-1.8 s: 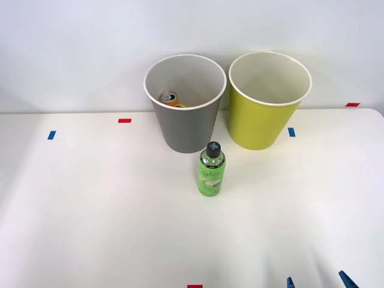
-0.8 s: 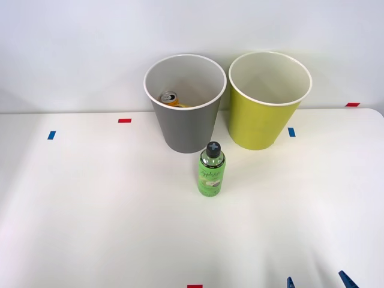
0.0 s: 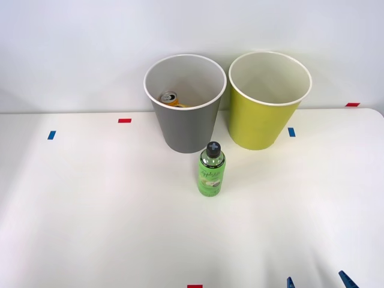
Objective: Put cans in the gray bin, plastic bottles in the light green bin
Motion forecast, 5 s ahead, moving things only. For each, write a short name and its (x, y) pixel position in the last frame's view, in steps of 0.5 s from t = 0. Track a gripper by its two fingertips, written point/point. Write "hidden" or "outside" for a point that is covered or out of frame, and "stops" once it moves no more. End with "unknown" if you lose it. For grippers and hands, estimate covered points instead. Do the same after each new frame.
robot's right gripper: (293, 280)/(341, 274) (293, 280)/(341, 274) (293, 280)/(341, 274) (293, 280)/(341, 274) (293, 280)/(341, 274) (293, 280)/(341, 274) (293, 280)/(341, 274) (284, 282)/(331, 274) (262, 275)/(306, 256) (232, 236)/(273, 217) (213, 203)/(252, 187)

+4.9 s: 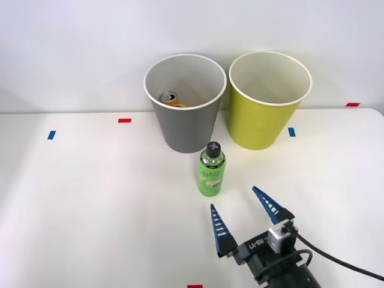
green plastic bottle with black cap: (211, 170) (211, 170) (211, 170) (211, 170) (212, 170) (213, 171) (218, 173) (223, 159) (227, 117) (236, 79) (250, 50)
robot's right gripper: (215, 207)/(254, 190) (202, 186)/(240, 170) (197, 175)/(234, 161) (189, 165)/(225, 151) (192, 162)/(224, 150) (205, 158)/(211, 155) (210, 162)/(217, 159) (212, 152)/(219, 150) (215, 103)/(223, 101) (228, 59)/(236, 57) (242, 25)/(251, 25)

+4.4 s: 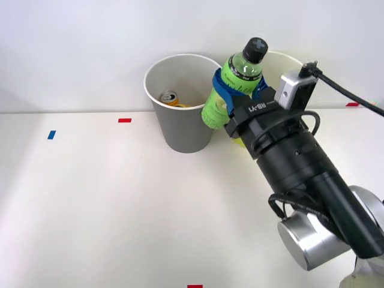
green plastic bottle with black cap: (233, 85) (247, 56) (259, 34) (258, 59) (258, 85) (260, 108) (271, 111) (271, 111) (270, 112) (267, 115) (258, 115)
robot's right gripper: (225, 67)/(233, 65) (239, 31)/(247, 30) (257, 6)/(264, 6) (273, 3)/(280, 3) (258, 4)/(294, 2) (251, 2)/outside (263, 48)/(312, 41) (283, 108)/(332, 100) (288, 154)/(335, 148) (282, 187)/(322, 188) (282, 203)/(322, 203)

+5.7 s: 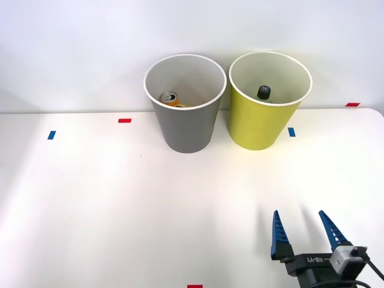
robot's right gripper: (279, 213)/(320, 214) (274, 227)/(316, 223) (272, 257)/(318, 248) (284, 269)/(334, 265) (289, 273)/(339, 272) stops

